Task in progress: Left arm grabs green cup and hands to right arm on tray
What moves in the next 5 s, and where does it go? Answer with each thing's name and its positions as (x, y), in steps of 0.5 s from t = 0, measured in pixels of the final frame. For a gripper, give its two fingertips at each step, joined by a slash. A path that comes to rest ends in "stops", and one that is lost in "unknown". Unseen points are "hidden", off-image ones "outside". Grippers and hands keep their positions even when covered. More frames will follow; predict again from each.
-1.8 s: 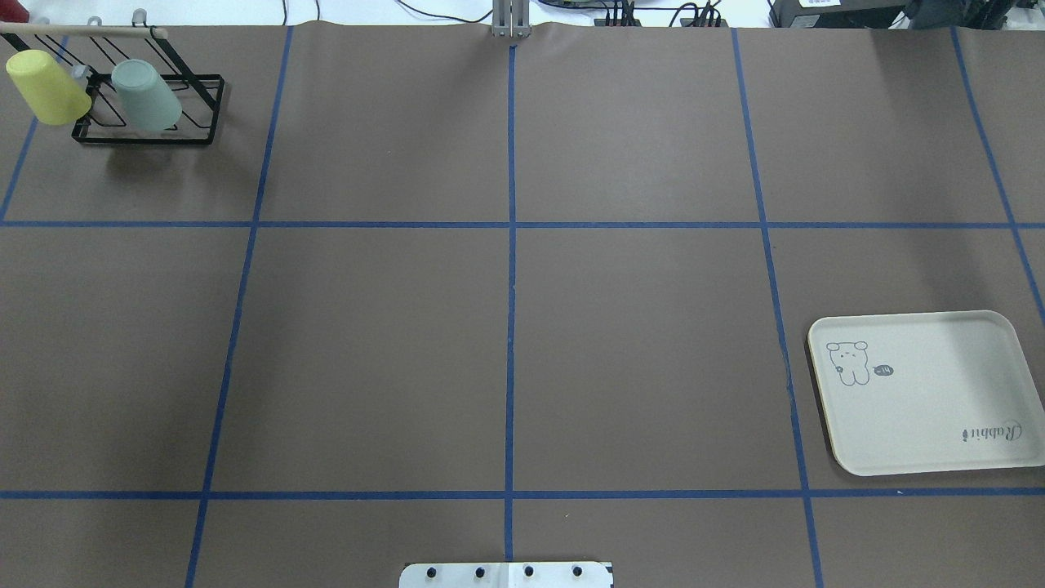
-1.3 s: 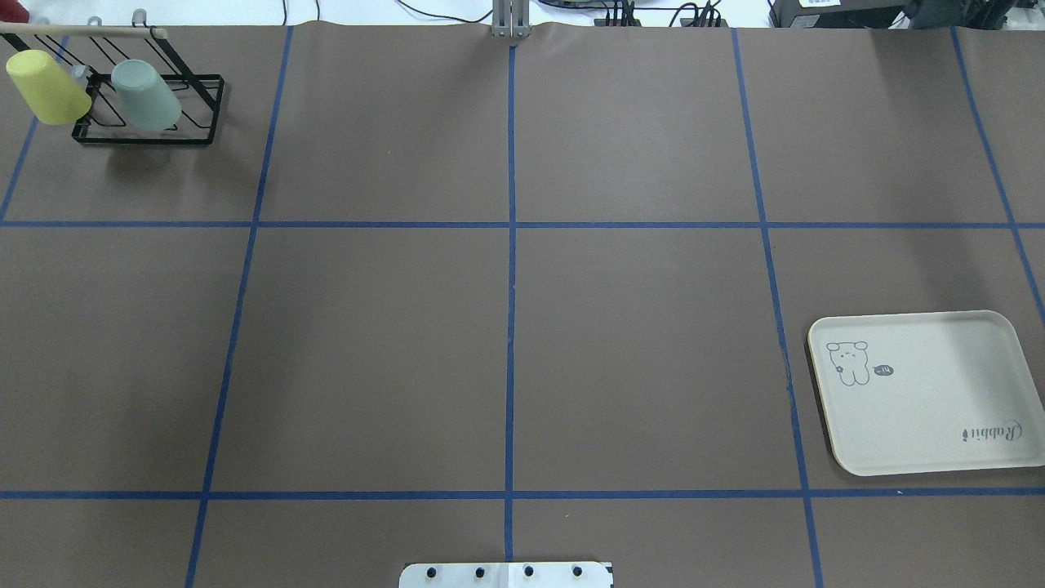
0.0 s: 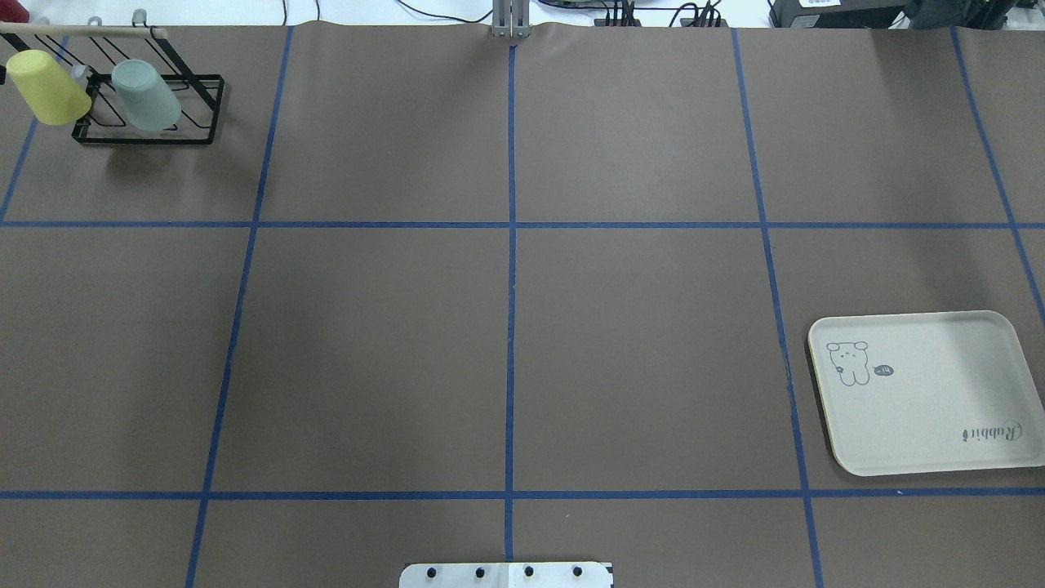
robot's left gripper: outside/(4, 77) (17, 76)/(87, 74) (66, 89)/(136, 85) (82, 76)/(153, 75) (81, 59)/(153, 62) (106, 80)/(175, 84) (112, 91)/(181, 97) (103, 83)/(173, 92) (101, 81)/(171, 91) stops

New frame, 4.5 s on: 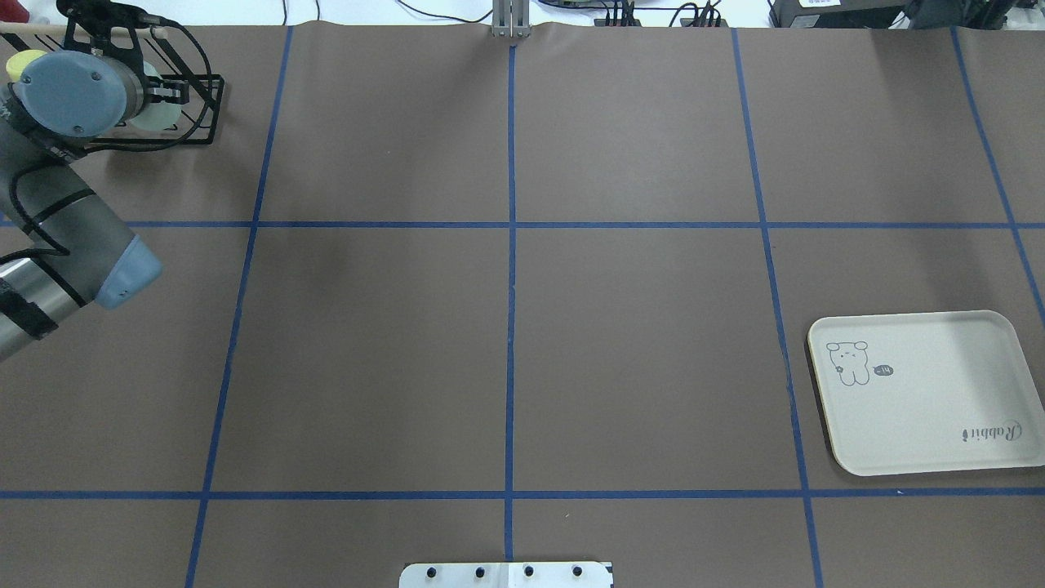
pale green cup: (145, 95) (145, 95) (142, 93) (139, 81) (147, 79) (141, 68) (130, 57) (134, 52) (186, 55) (238, 59) (304, 94)
robot's left gripper: (104, 81)/(167, 89) (103, 82)/(165, 90) (107, 83)/(160, 90) (105, 69)/(155, 75) (111, 65)/(161, 70) (111, 63)/(160, 67) (90, 42)/(141, 45) (70, 33)/(125, 35) (90, 18)/(143, 12) (205, 63)/(246, 37) (288, 113)/(322, 79)
robot's right gripper: outside outside outside outside outside outside outside outside outside outside (1023, 158)/outside

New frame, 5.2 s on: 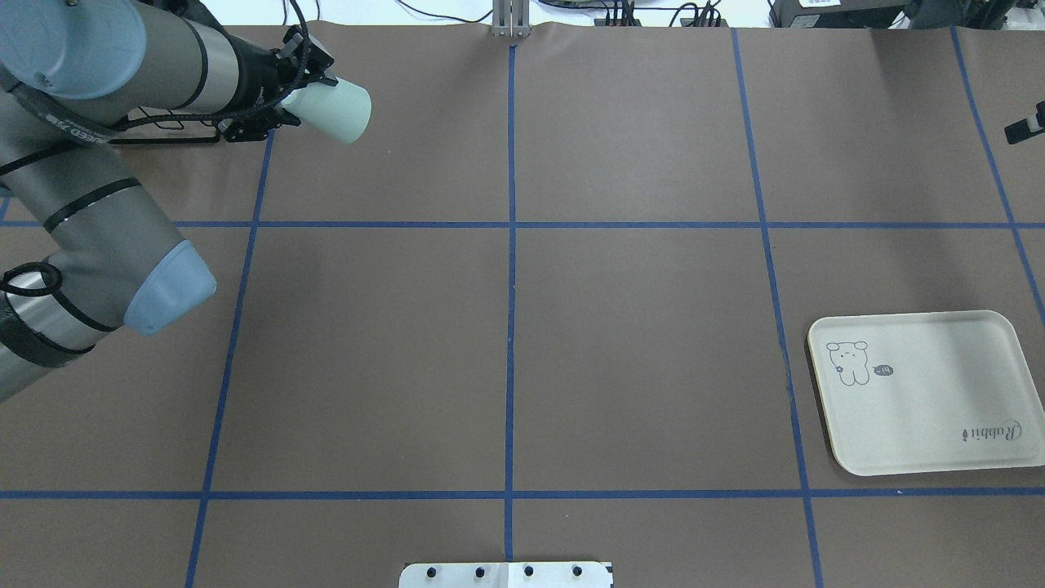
pale green cup: (330, 108) (359, 115) (392, 129) (421, 139) (466, 152) (501, 172) (525, 196) (539, 233) (545, 222) (545, 216) (544, 211)
robot's left gripper: (298, 117)/(331, 82) (329, 128)/(360, 91) (364, 144)/(392, 104) (395, 158)/(421, 114) (444, 181)/(464, 132) (483, 194)/(496, 136) (499, 233)/(513, 170) (511, 265)/(525, 199) (519, 258)/(528, 188) (519, 255)/(527, 185) (518, 249)/(525, 179)
robot's right gripper: (1007, 139)/outside (925, 123)/(968, 139) (826, 120)/(863, 150) (736, 154)/(761, 190) (696, 144)/(713, 185) (670, 132)/(672, 178) (657, 134)/(651, 181) (656, 123)/(647, 173) (659, 131)/(644, 180) (654, 138)/(637, 186) (639, 164)/(624, 210)

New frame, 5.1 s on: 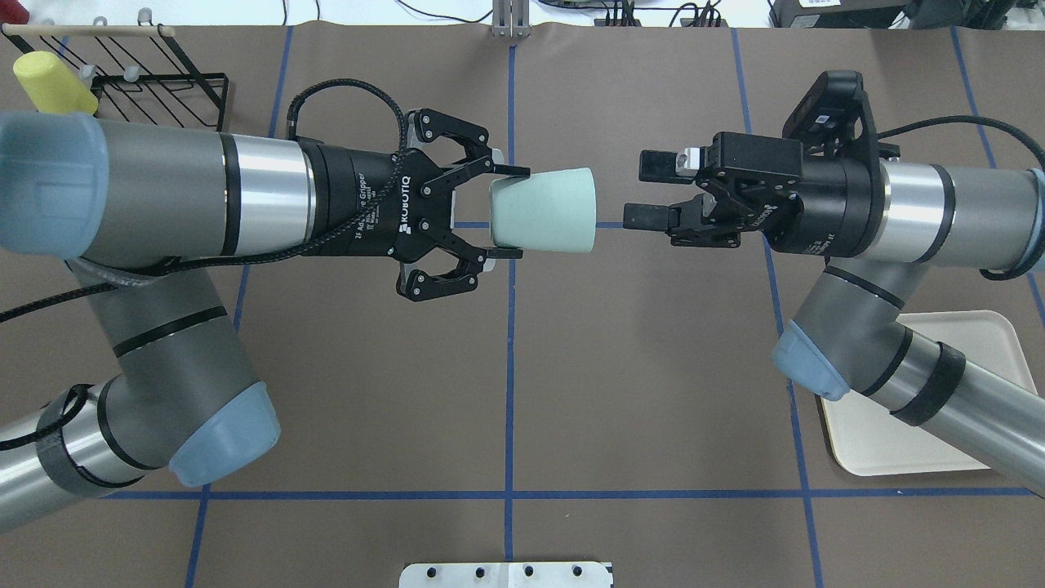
pale green cup: (544, 211) (548, 211) (559, 217) (575, 224) (587, 230) (592, 233) (593, 234) (594, 236) (593, 233) (592, 227) (606, 224)
robot's left gripper: (518, 248)/(525, 178) (523, 247)/(530, 179) (529, 251)/(536, 182) (546, 257)/(553, 188) (565, 268)/(571, 200) (568, 271)/(574, 202) (568, 270)/(574, 202) (569, 272)/(575, 203) (568, 273)/(575, 205) (557, 288)/(567, 191) (556, 288)/(567, 191)
robot's right gripper: (638, 166)/(623, 212) (633, 174)/(619, 218) (631, 173)/(618, 218) (631, 172)/(618, 217) (630, 172)/(617, 216) (625, 175)/(615, 214) (617, 185)/(611, 210) (614, 195)/(610, 212) (611, 205)/(610, 210) stops

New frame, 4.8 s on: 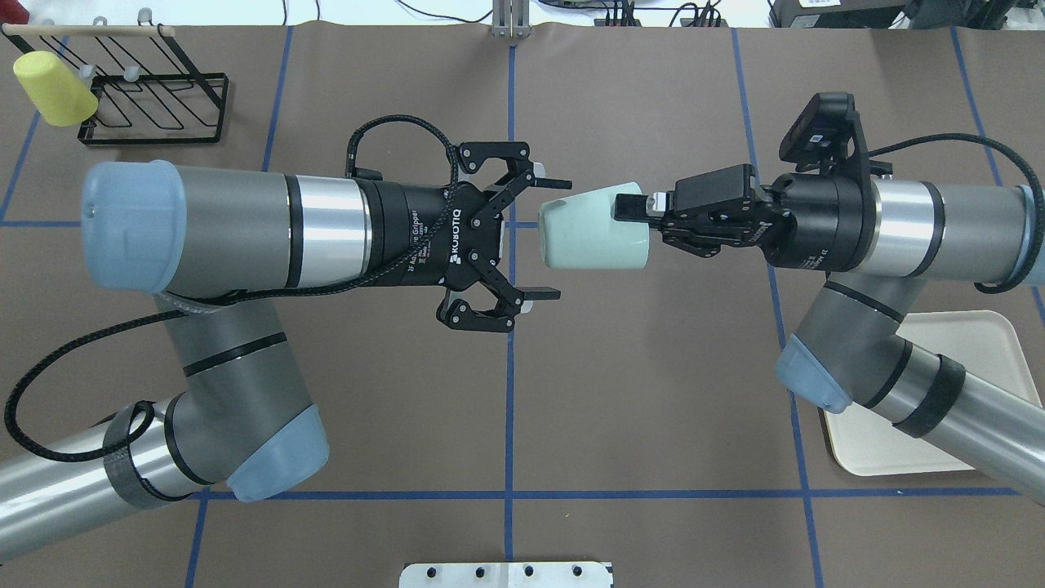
pale green cup: (594, 227) (621, 221) (671, 172) (736, 127) (822, 96) (912, 111) (979, 122) (1017, 187) (1007, 259) (988, 296) (962, 326)
robot's left gripper: (556, 288)/(567, 191) (555, 287)/(566, 190) (547, 276)/(562, 183) (513, 224)/(546, 147) (446, 194)/(485, 141) (383, 161)/(429, 119) (306, 141)/(354, 104) (211, 115)/(265, 88) (168, 124)/(225, 104) stops
robot's right gripper: (614, 207)/(614, 209) (636, 205)/(635, 206) (687, 158)/(687, 159) (746, 116)/(747, 117) (827, 88)/(828, 89) (919, 109)/(921, 109) (969, 115)/(972, 114) (1007, 196)/(1009, 195) (992, 272)/(994, 271) (975, 305)/(977, 303) (940, 339)/(942, 337)

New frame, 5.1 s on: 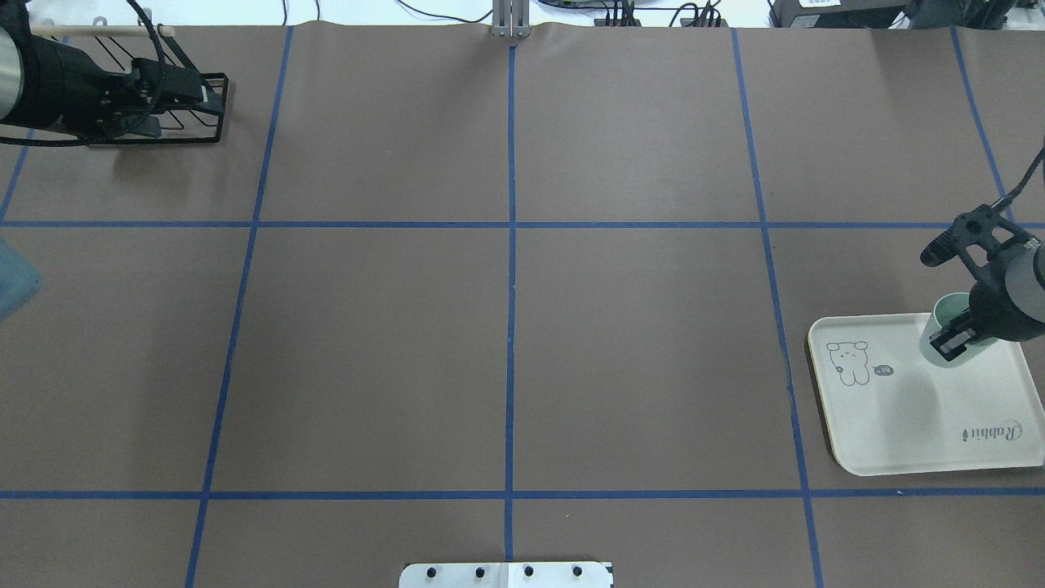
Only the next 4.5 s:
pale green cup: (958, 330) (950, 349) (943, 363) (936, 378) stops
robot's left gripper: (162, 128)/(220, 109) (160, 131)/(218, 112) (160, 132)/(218, 113) (162, 133)/(220, 115) (162, 135)/(220, 116) (120, 132)/(180, 120) outside/(51, 143) outside outside outside
robot's right gripper: (938, 342)/(940, 340) (927, 363)/(929, 362) (922, 374)/(925, 371) (910, 382)/(938, 359) (921, 374)/(973, 336) (945, 324)/(1005, 291) (1010, 253)/outside outside outside outside

